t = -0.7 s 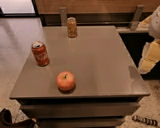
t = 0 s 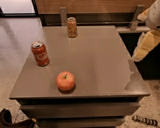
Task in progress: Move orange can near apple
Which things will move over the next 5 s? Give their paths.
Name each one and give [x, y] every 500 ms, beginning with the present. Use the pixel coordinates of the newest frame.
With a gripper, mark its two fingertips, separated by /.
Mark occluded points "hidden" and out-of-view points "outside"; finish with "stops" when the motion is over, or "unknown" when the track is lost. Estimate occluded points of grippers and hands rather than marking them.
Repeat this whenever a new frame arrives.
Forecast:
robot gripper: [135, 59]/[138, 17] [122, 48]/[131, 12] [108, 36]/[124, 8] [98, 31]/[116, 5] [88, 26]/[108, 3] [81, 27]/[98, 7] [73, 28]/[88, 12] [70, 30]/[85, 15] [68, 32]/[81, 18] [66, 32]/[78, 21] [65, 31]/[74, 21]

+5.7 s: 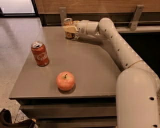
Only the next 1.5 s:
orange LaCroix can: [69, 28] [69, 28] [73, 26] [76, 23]
robot gripper: [64, 28]/[70, 23] [63, 28]/[69, 23] [66, 25]/[72, 20] [70, 23]/[76, 16]

